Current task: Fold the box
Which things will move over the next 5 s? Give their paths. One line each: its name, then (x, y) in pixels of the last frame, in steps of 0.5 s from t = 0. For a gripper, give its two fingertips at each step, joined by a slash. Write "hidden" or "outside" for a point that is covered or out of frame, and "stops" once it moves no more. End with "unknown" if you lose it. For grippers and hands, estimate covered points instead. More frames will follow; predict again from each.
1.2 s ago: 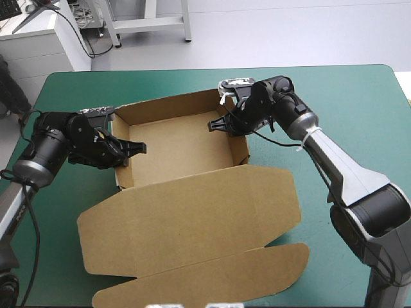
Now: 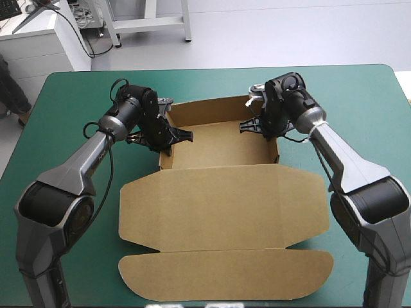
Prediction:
brown cardboard box: (224, 207) (220, 210) (227, 210) (227, 210) (227, 210) (227, 210) (227, 210) (227, 210) (243, 206) (303, 186) (340, 180)
left gripper: (165, 149)/(170, 149) (164, 151)/(169, 151) (160, 151)/(183, 154) (157, 147)/(188, 150) (142, 98)/(174, 101) (94, 106)/(129, 108) (75, 172)/(110, 175) (65, 247)/(97, 254) (63, 264)/(94, 272) stops
right gripper: (266, 136)/(271, 135) (263, 142)/(268, 142) (257, 145)/(278, 143) (259, 141)/(286, 138) (268, 109)/(296, 105) (273, 116)/(301, 113) (272, 127)/(291, 125) (269, 136)/(277, 135) (281, 130)/(287, 130) (359, 120)/(364, 120) outside

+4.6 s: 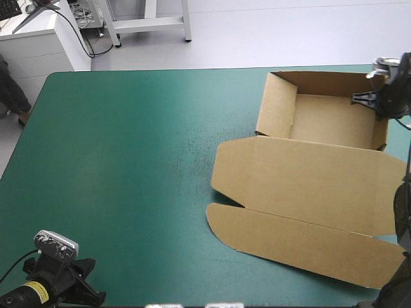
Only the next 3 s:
brown cardboard box: (317, 181) (345, 180) (357, 181) (358, 184) stops
right gripper: (377, 117)/(382, 118) outside outside outside outside outside (347, 235)/(381, 227)

